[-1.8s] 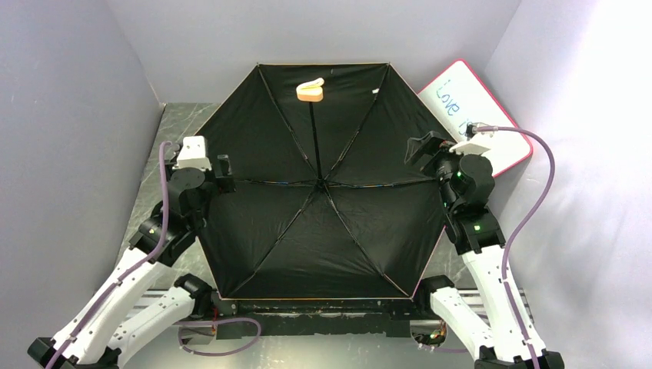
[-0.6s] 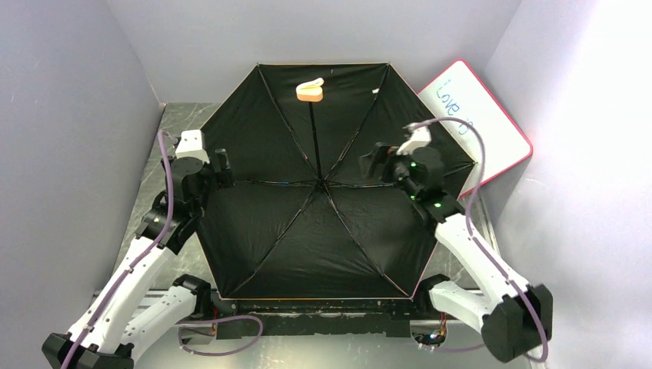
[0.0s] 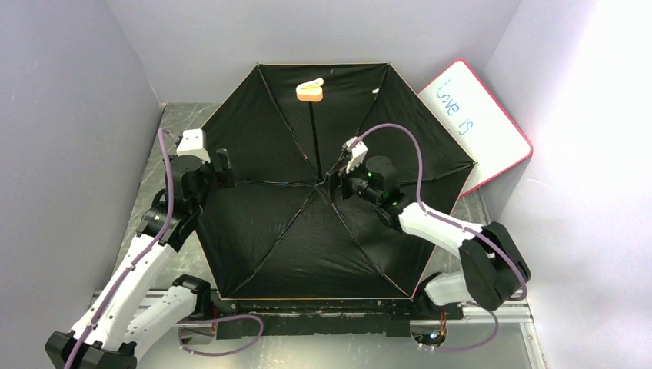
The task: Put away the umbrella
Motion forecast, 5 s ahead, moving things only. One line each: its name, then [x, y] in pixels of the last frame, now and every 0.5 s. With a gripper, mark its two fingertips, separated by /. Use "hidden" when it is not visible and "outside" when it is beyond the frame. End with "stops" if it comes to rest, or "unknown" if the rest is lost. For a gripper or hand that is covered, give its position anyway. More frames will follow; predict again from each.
beige and black folding umbrella: [321, 180] [321, 180] [321, 180] [330, 170] [335, 155] [337, 136] [336, 120] [318, 117] [306, 114] stops
robot's left gripper: [195, 169]/[228, 165] [200, 168]/[233, 166] [202, 168]/[234, 166] [202, 167]/[234, 165] [192, 141]/[226, 141] [201, 114]/[236, 128] [236, 123]/[261, 145] [255, 147]/[271, 165] [265, 158]/[277, 174] [283, 165]/[288, 172] [286, 165]/[287, 166]
robot's right gripper: [315, 186]/[336, 172] [308, 175]/[324, 164] [307, 165]/[314, 160] [309, 164]/[310, 163] [317, 145]/[318, 143] [319, 127]/[320, 125] [306, 113]/[306, 111] [293, 113]/[293, 112] [287, 108]/[286, 107] stops

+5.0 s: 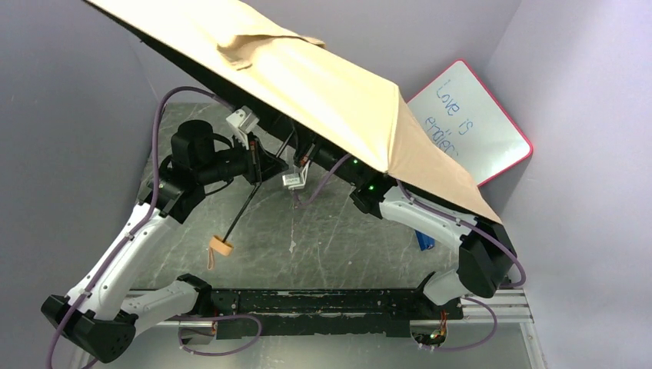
beige and black folding umbrella: [304, 110] [291, 102] [287, 100] [283, 98] [276, 97] [269, 96] [255, 100] [255, 119] [261, 132] [268, 143] [269, 159]
robot's left gripper: [286, 164]/[287, 165] [277, 152]/[278, 152] [275, 150]/[276, 151] [275, 150]/[276, 151] [275, 150]/[276, 151] [271, 152]/[273, 152] [267, 156]/[268, 156] [258, 150]/[276, 159] [264, 149]/[281, 159] [277, 141]/[288, 154] [289, 137]/[294, 145]
robot's right gripper: [287, 112]/[287, 109] [298, 134]/[304, 123] [309, 155]/[326, 138] [293, 127]/[302, 131] [281, 103]/[285, 111] [272, 95]/[279, 101] [267, 101]/[269, 103] [264, 112]/[266, 113] [268, 106]/[270, 106] stops

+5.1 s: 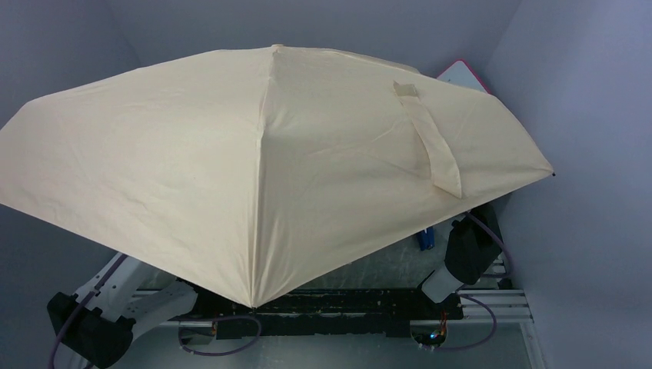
beige and black folding umbrella: [269, 163] [269, 178] [267, 161] [257, 149] [259, 145] [260, 145] [262, 144] [265, 153] [267, 159] [274, 148] [281, 138]
robot's left gripper: [294, 139]/[296, 142] [296, 142]/[296, 142] [288, 133]/[288, 133] [279, 139]/[280, 139] [281, 142]/[282, 142] [281, 143]/[282, 144] [281, 143]/[282, 144] [281, 149]/[282, 149] [282, 156]/[283, 157] [273, 155]/[294, 164] [291, 181]/[292, 181]
robot's right gripper: [271, 106]/[270, 105] [277, 113]/[276, 111] [296, 129]/[299, 124] [291, 112]/[298, 107] [274, 107]/[281, 105] [273, 91]/[279, 90] [270, 88]/[274, 89] [272, 102]/[274, 101] [275, 124]/[277, 124] [284, 107]/[285, 108] [293, 91]/[294, 92]

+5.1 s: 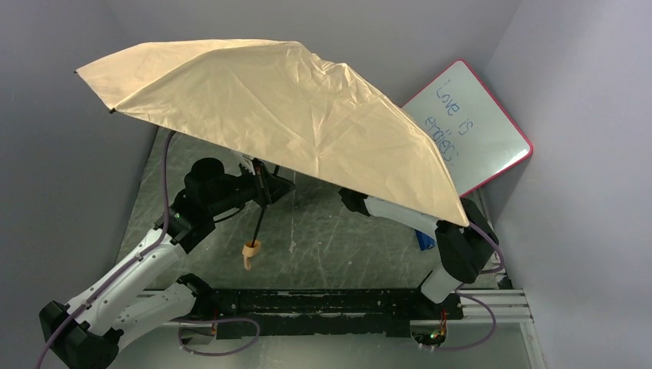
beige and black folding umbrella: [283, 135] [295, 126] [302, 122] [298, 128] [299, 122] [302, 122] [297, 138] [293, 150] [294, 141] [294, 141] [295, 149]
robot's left gripper: [293, 183]/[293, 183] [296, 196]/[297, 196] [294, 185]/[295, 185] [284, 177]/[295, 180] [277, 175]/[291, 181] [287, 186]/[289, 187] [290, 186]/[290, 186] [291, 180]/[292, 180] [275, 175]/[293, 183] [276, 180]/[282, 182] [276, 183]/[282, 185]
robot's right gripper: [295, 95]/[297, 95] [305, 124]/[307, 125] [280, 157]/[281, 158] [281, 158]/[283, 158] [296, 115]/[299, 116] [292, 116]/[295, 117] [291, 135]/[294, 136] [283, 164]/[286, 165] [287, 142]/[290, 143] [287, 139]/[291, 140] [282, 162]/[285, 163]

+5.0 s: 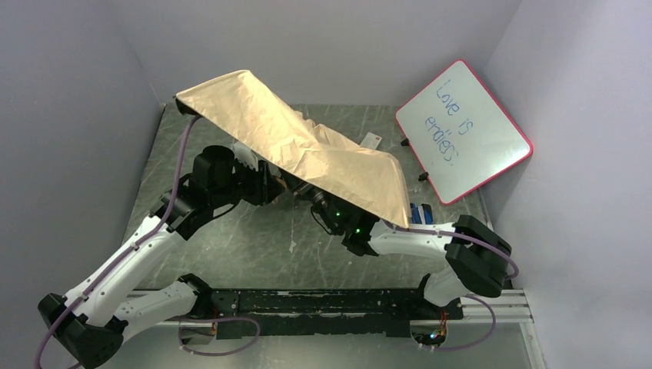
beige and black folding umbrella: [295, 150] [285, 134] [284, 146] [285, 167] [289, 174] [295, 183] [299, 194] stops
robot's left gripper: [276, 184]/[282, 186] [270, 178]/[277, 181] [229, 175]/[236, 178] [240, 212]/[247, 214] [256, 209]/[263, 210] [261, 203]/[268, 204] [254, 207]/[275, 210] [256, 186]/[268, 189] [241, 150]/[251, 151] [220, 147]/[220, 147] [211, 169]/[211, 169]
robot's right gripper: [280, 166]/[283, 168] [272, 162]/[275, 163] [235, 162]/[238, 164] [247, 197]/[249, 199] [263, 194]/[265, 197] [284, 209]/[293, 215] [309, 217]/[322, 220] [339, 223]/[353, 224] [345, 185]/[357, 185] [408, 188]/[408, 188] [398, 212]/[398, 212]

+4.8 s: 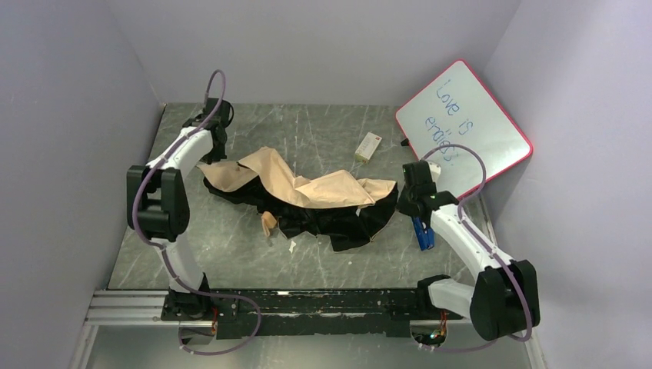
beige and black folding umbrella: [300, 199] [300, 199] [303, 200] [319, 213] [319, 216] [319, 216] [319, 216] [317, 214] [315, 210] [315, 201] [314, 208]
robot's left gripper: [209, 162]/[209, 162] [221, 181]/[221, 181] [258, 189]/[258, 189] [302, 205]/[302, 205] [275, 179]/[275, 179] [262, 170]/[262, 170] [274, 182]/[274, 182] [286, 204]/[286, 204] [302, 214]/[302, 214] [308, 193]/[308, 193] [276, 160]/[277, 160]
robot's right gripper: [403, 207]/[403, 207] [382, 217]/[382, 217] [352, 228]/[352, 228] [323, 232]/[323, 232] [351, 224]/[353, 224] [385, 210]/[385, 211] [382, 236]/[382, 236] [355, 239]/[356, 239] [324, 230]/[324, 230] [314, 224]/[315, 224] [332, 229]/[337, 230]

